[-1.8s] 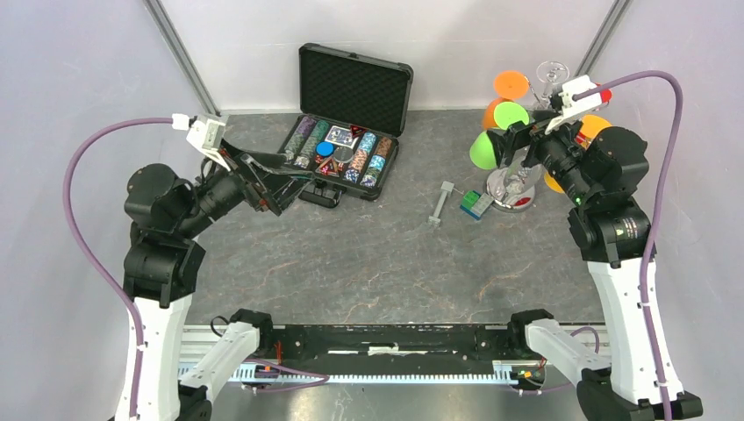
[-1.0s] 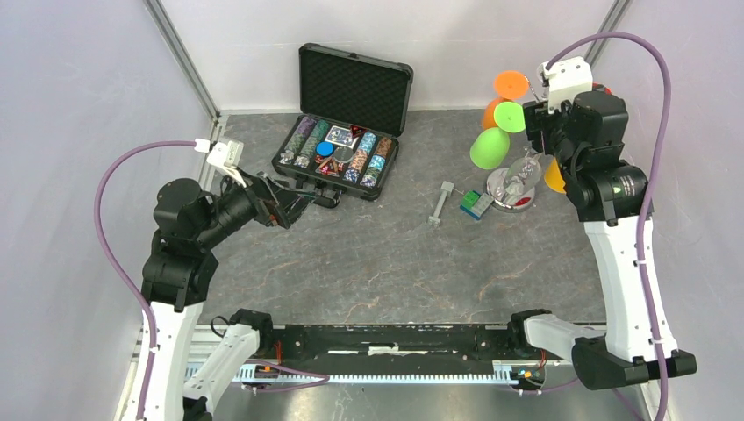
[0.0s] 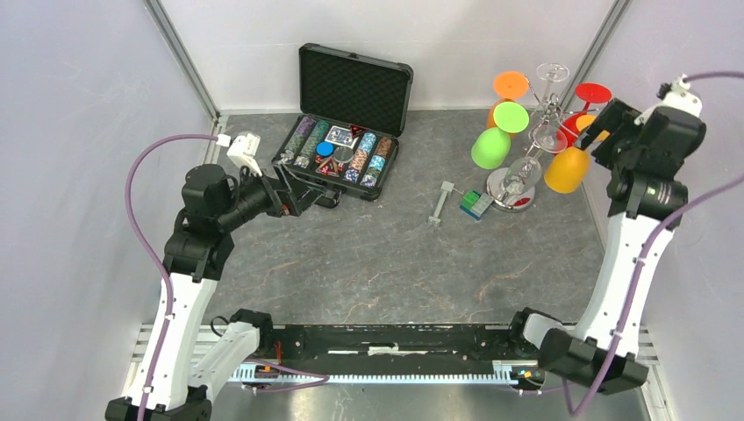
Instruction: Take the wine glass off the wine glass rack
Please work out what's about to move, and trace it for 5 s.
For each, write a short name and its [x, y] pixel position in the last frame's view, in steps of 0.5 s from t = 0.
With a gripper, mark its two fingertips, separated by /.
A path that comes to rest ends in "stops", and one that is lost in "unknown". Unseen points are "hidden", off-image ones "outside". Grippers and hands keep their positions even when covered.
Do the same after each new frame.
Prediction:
clear wine glass: [529, 166] [529, 166] [529, 166] [529, 163] [534, 158] [535, 159] [534, 155] [534, 150] [536, 145] [546, 142] [554, 151]
robot's left gripper: [299, 186]/[323, 187] [299, 183]/[325, 185] [302, 173]/[326, 173] [313, 156]/[329, 156] stops
robot's right gripper: [582, 131]/[618, 150] [553, 142]/[570, 163] [554, 134]/[563, 154] [555, 138]/[557, 149] [559, 137]/[559, 137] [557, 139]/[557, 139] [554, 134]/[554, 134] [552, 125]/[552, 125] [558, 121]/[558, 121] [571, 120]/[571, 120] [574, 127]/[574, 127]

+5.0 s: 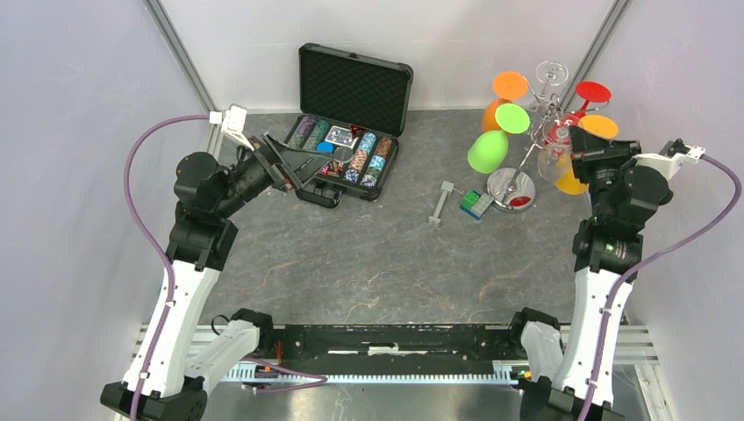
clear wine glass: [555, 152] [537, 175] [506, 194] [479, 202] [472, 206] [467, 208] [468, 207] [454, 196] [426, 175] [399, 153] [390, 154]
robot's left gripper: [315, 155]/[331, 154] [326, 158]/[338, 157] [328, 156]/[340, 156] [362, 162]/[375, 175] [429, 193]/[435, 222] [466, 197]/[466, 227] [475, 209]/[475, 212] [476, 207]/[476, 207] [447, 177]/[447, 177] [398, 124]/[398, 124] [379, 128]/[379, 128]
robot's right gripper: [574, 128]/[574, 128] [554, 163]/[554, 163] [520, 179]/[520, 179] [494, 186]/[494, 186] [481, 195]/[481, 195] [480, 197]/[480, 197] [480, 196]/[480, 196] [482, 191]/[479, 197] [485, 186]/[486, 194] [438, 202]/[438, 203] [428, 190]/[422, 185]

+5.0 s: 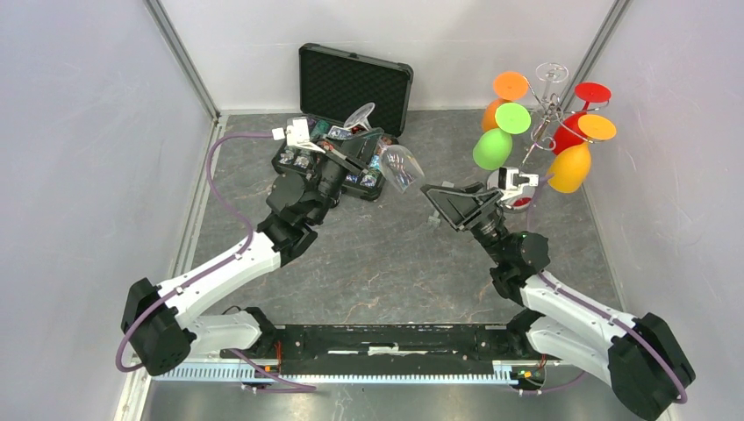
clear wine glass: [391, 153] [386, 154] [385, 156] [385, 160] [382, 162] [385, 161] [394, 181] [392, 204] [383, 209] [380, 209] [387, 207]
robot's left gripper: [379, 128]/[379, 128] [369, 126]/[369, 126] [370, 126]/[370, 126] [373, 130]/[373, 130] [358, 144]/[366, 143] [329, 166]/[346, 165] [293, 190]/[322, 187] [285, 193]/[316, 194] stops
robot's right gripper: [428, 190]/[423, 186] [431, 186]/[425, 181] [417, 189]/[414, 187] [411, 183]/[408, 181] [404, 183]/[404, 183] [395, 175]/[395, 175] [409, 192]/[409, 192] [401, 219]/[401, 219] [384, 215]/[384, 215] [382, 217]/[382, 217] [394, 217]/[395, 216]

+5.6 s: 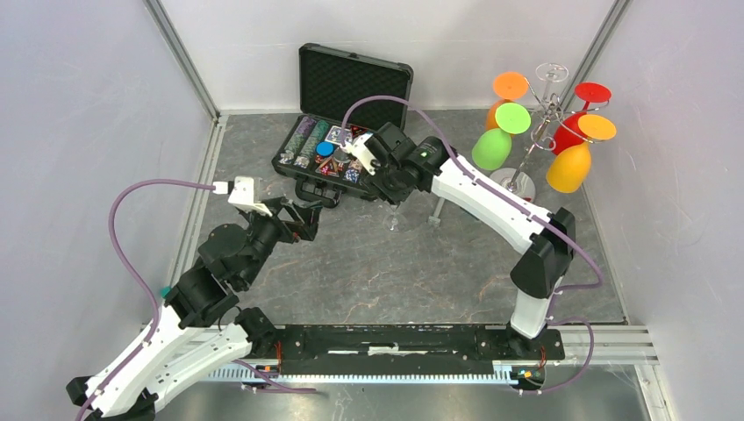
robot's left gripper: [288, 198]/[321, 200] [304, 199]/[336, 205] [390, 168]/[412, 172] [471, 126]/[487, 119] [494, 127]/[505, 122] [502, 119]/[506, 117] [504, 119]/[504, 119] [498, 127]/[506, 123] [497, 125]/[503, 122] [504, 117]/[510, 114] [503, 123]/[512, 119]
robot's right gripper: [389, 203]/[400, 189] [406, 148]/[428, 132] [490, 117]/[517, 115] [542, 147]/[566, 150] [560, 158]/[582, 162] [561, 164]/[581, 168] [563, 166]/[582, 169] [561, 166]/[579, 169] [557, 172]/[573, 175] stops

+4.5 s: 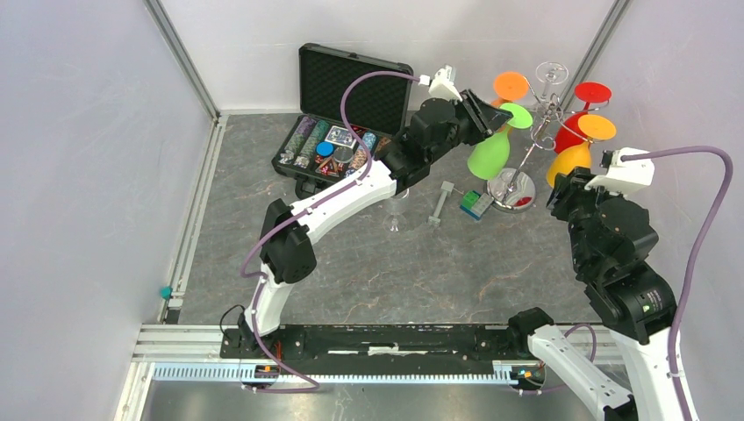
green wine glass: [496, 143] [505, 131] [511, 124] [514, 122] [509, 125] [498, 133] [502, 137] [504, 133] [503, 130] [499, 127] [493, 119]
robot's left gripper: [504, 117]/[511, 114] [502, 123]/[512, 118] [497, 126]/[510, 120] [492, 131]/[507, 124] [489, 131]/[507, 122] [485, 125]/[505, 116] [488, 127]/[509, 118] [496, 125]/[505, 122] [500, 122]/[501, 121] [501, 119]/[501, 119] [496, 108]/[496, 108]

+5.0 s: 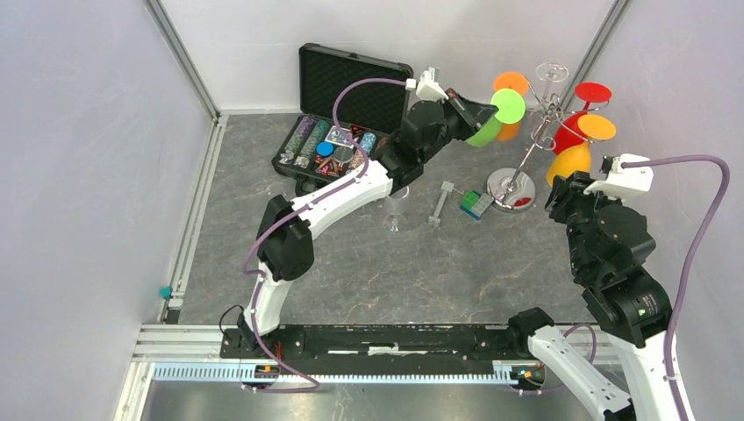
green wine glass: [493, 119] [501, 112] [512, 122] [509, 136] [487, 154] [443, 153] [425, 136] [417, 138] [425, 142] [432, 144] [467, 129]
robot's left gripper: [495, 107]/[495, 107] [502, 95]/[502, 95] [511, 105]/[511, 105] [507, 122]/[507, 122] [485, 141]/[485, 141] [425, 139]/[425, 139] [380, 123]/[380, 123] [357, 127]/[357, 127] [358, 129]/[358, 129] [373, 137]/[348, 131] [375, 186]/[367, 173]
robot's right gripper: [557, 174]/[573, 177] [558, 174]/[574, 177] [559, 174]/[575, 178] [546, 173]/[570, 177] [513, 172]/[538, 175] [479, 178]/[502, 179] [463, 175]/[474, 171] [461, 178]/[460, 158] [461, 175]/[457, 163] [457, 163]/[457, 163] [475, 154]/[475, 154]

